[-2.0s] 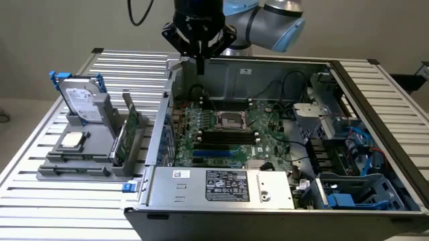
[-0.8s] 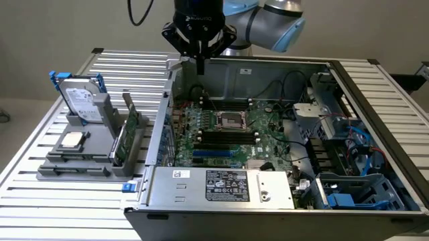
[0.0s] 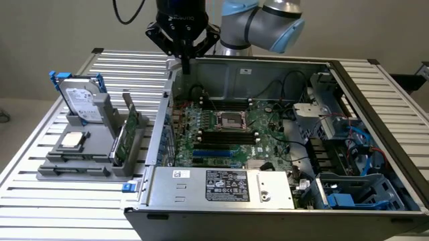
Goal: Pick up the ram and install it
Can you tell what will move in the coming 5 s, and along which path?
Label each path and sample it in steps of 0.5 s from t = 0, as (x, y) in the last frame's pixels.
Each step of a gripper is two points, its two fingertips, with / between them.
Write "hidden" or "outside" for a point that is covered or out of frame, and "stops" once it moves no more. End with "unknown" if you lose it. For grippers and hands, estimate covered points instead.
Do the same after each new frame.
gripper: (186, 70)/(186, 70) (175, 70)/(174, 70) (163, 71)/(163, 71) (152, 72)/(152, 72) (141, 75)/(141, 75) (131, 78)/(130, 78) (120, 81)/(119, 80) (108, 83)/(108, 83) (97, 87)/(97, 87) (89, 93)/(88, 93) (81, 99)/(80, 99)

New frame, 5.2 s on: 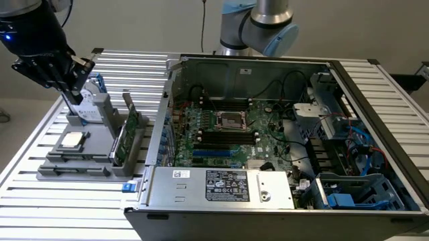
gripper: (76, 101)/(76, 101) (67, 105)/(67, 105) (64, 106)/(63, 106) (61, 108)/(60, 108) (58, 110)/(58, 110) stops

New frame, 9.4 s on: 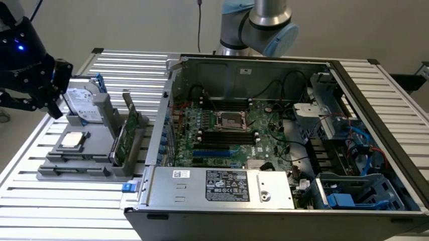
gripper: (56, 115)/(56, 115) (56, 116)/(56, 116) (57, 117)/(56, 118) (57, 118)/(57, 119) (58, 120)/(58, 120) (58, 120)/(58, 121) (60, 119)/(54, 127) (61, 124)/(53, 135) (62, 130)/(54, 141) (62, 135)/(55, 146) (63, 140)/(56, 151)

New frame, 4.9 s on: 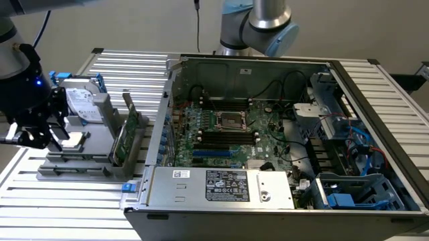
gripper: (63, 139)/(56, 150) (64, 142)/(58, 153) (66, 145)/(60, 156) (68, 148)/(62, 159) (69, 150)/(64, 161) (71, 153)/(66, 164) (73, 156)/(68, 167) (74, 158)/(70, 169) (76, 161)/(71, 171) (77, 163)/(73, 174) (76, 165)/(72, 176)

